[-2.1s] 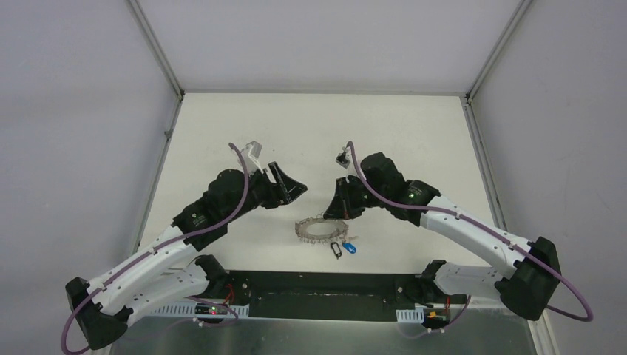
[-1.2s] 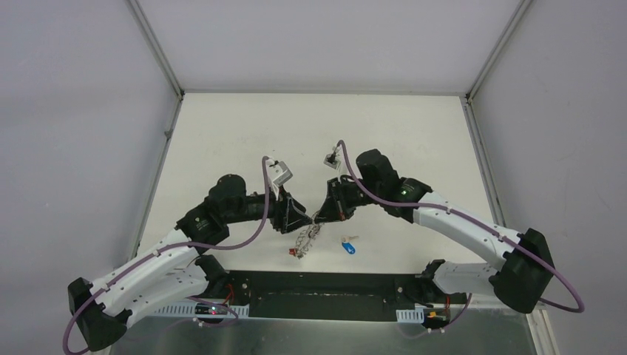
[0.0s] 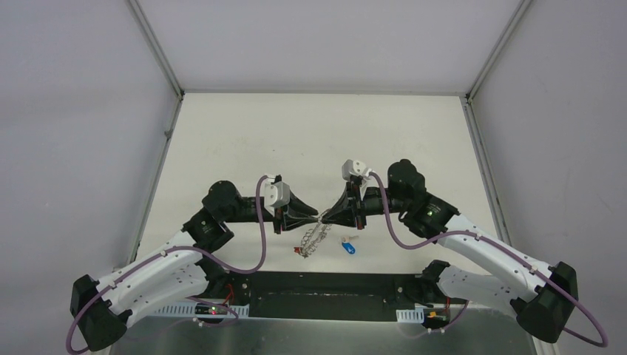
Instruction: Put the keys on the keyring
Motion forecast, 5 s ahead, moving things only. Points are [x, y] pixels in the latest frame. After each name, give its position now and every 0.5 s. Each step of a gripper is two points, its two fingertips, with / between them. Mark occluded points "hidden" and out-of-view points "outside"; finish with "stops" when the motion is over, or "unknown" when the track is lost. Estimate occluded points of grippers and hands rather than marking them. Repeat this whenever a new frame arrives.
robot's right gripper: [321, 219]/[321, 219] [322, 218]/[322, 218] [322, 222]/[322, 211] [320, 221]/[321, 207] [308, 221]/[309, 211] [308, 208]/[310, 201] [312, 218]/[315, 210] [308, 227]/[310, 218] [303, 222]/[304, 219] [304, 222]/[304, 222] [310, 227]/[311, 214]

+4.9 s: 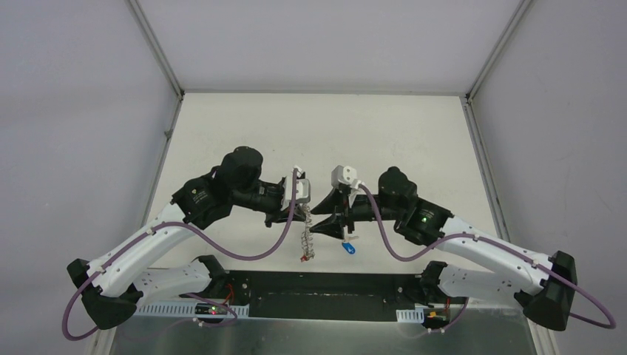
robot's left gripper: [309, 217]/[309, 217] [308, 217]/[308, 217] [309, 216]/[309, 216] [310, 207]/[310, 220] [310, 209]/[310, 219] [318, 209]/[318, 218] [312, 212]/[312, 221] [317, 217]/[317, 222] stops
robot's right gripper: [309, 228]/[310, 213] [306, 226]/[307, 215] [306, 219]/[306, 219] [309, 220]/[309, 220] [318, 222]/[318, 222] [317, 225]/[317, 225] [317, 223]/[317, 223] [317, 223]/[317, 223] [317, 221]/[317, 221] stops

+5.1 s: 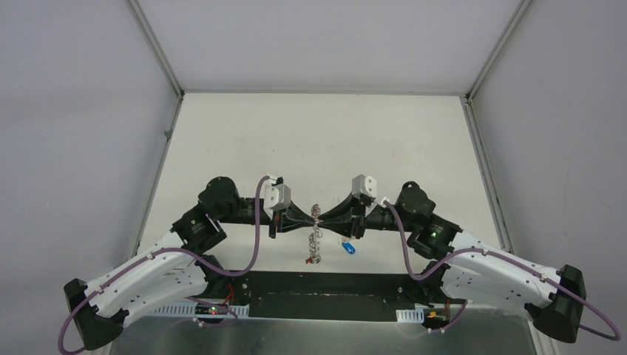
large metal keyring: [315, 233] [314, 237] [316, 237] [315, 237] [314, 236] [310, 234] [303, 235] [304, 231] [304, 226] [303, 223] [298, 224]
robot's left gripper: [316, 221]/[316, 221] [316, 217]/[316, 222] [317, 216]/[317, 222] [317, 221]/[317, 224] [318, 222]/[318, 222] [311, 221]/[311, 221] [303, 219]/[303, 219] [307, 213]/[307, 213] [299, 208]/[299, 208] stops
robot's right gripper: [317, 223]/[317, 219] [316, 224]/[316, 224] [316, 224]/[316, 224] [316, 224]/[316, 224] [316, 224]/[316, 224] [321, 233]/[326, 199] [325, 217]/[338, 190] [335, 206]/[357, 201] [347, 231]/[374, 231] [346, 242]/[361, 240] [337, 238]/[350, 236]

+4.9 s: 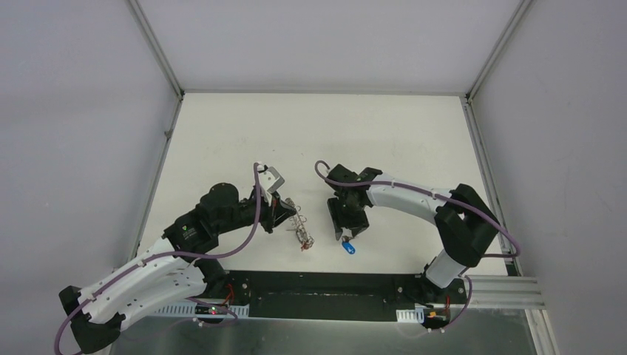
key with blue tag: [349, 245] [349, 245] [349, 245] [351, 245] [357, 246] [359, 246] stops
robot's right gripper: [338, 238]/[352, 235] [334, 233]/[340, 232] [330, 231]/[337, 230] [333, 238]/[339, 237] [342, 239]/[350, 238] [350, 236]/[361, 234] [350, 245]/[363, 239] [350, 241]/[357, 237] [359, 239]/[364, 236] [351, 234]/[361, 233] [346, 233]/[354, 233]

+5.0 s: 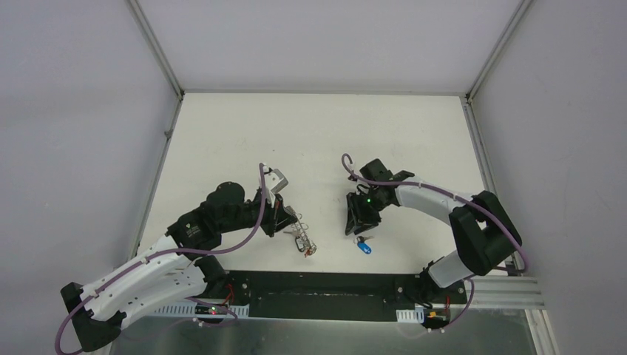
large metal keyring: [300, 229] [301, 230] [301, 230] [302, 230] [302, 230] [302, 231] [303, 232] [308, 230] [312, 228] stops
key with blue tag: [363, 245] [368, 241] [369, 241] [369, 241] [369, 241] [367, 238] [356, 222] [356, 214] [355, 208] [335, 227] [324, 228]
robot's left gripper: [298, 216]/[298, 216] [299, 217]/[299, 217] [299, 217]/[299, 217] [299, 217]/[299, 217] [299, 217]/[299, 217] [300, 218]/[300, 218] [301, 218]/[301, 218] [305, 216]/[305, 216] [312, 214]/[312, 214] stops
robot's right gripper: [346, 232]/[354, 232] [353, 240]/[359, 240] [362, 236]/[370, 236] [372, 240]/[375, 241] [367, 243]/[370, 244] [367, 243]/[367, 243] [361, 211]/[361, 211] [365, 194]/[365, 194] [359, 203]/[359, 203] [336, 224]/[336, 224] [325, 222]/[325, 222]

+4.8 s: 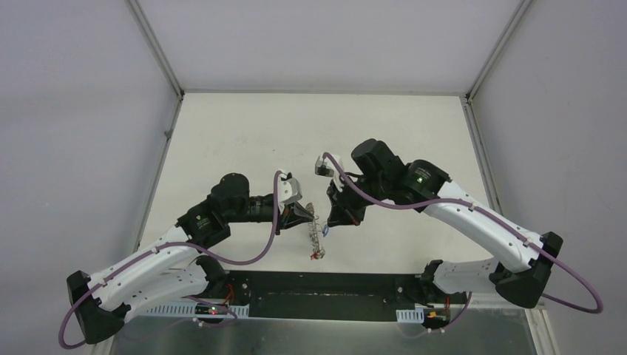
large metal keyring: [315, 230] [315, 231] [316, 231] [316, 231] [316, 231] [317, 236] [316, 238] [317, 234] [324, 238] [330, 242] [332, 245]
key with blue tag: [325, 228] [320, 227] [320, 226] [320, 226] [320, 226] [322, 231] [323, 233] [323, 233] [330, 236] [337, 240] [339, 242]
robot's left gripper: [315, 216]/[315, 216] [316, 218]/[316, 218] [316, 218]/[316, 218] [316, 218]/[316, 218] [316, 218]/[316, 218] [318, 221]/[318, 221] [319, 220]/[319, 220] [319, 221]/[319, 221] [313, 215]/[313, 225] [321, 218]/[321, 227] [333, 229]/[333, 235]
robot's right gripper: [328, 223]/[328, 223] [322, 221]/[322, 221] [322, 218]/[322, 218] [325, 217]/[325, 217] [328, 219]/[334, 206] [323, 225]/[326, 207] [319, 230]/[319, 217] [320, 223]/[320, 223] [329, 227]/[329, 227] [335, 233]/[335, 233] [334, 235]/[334, 235]

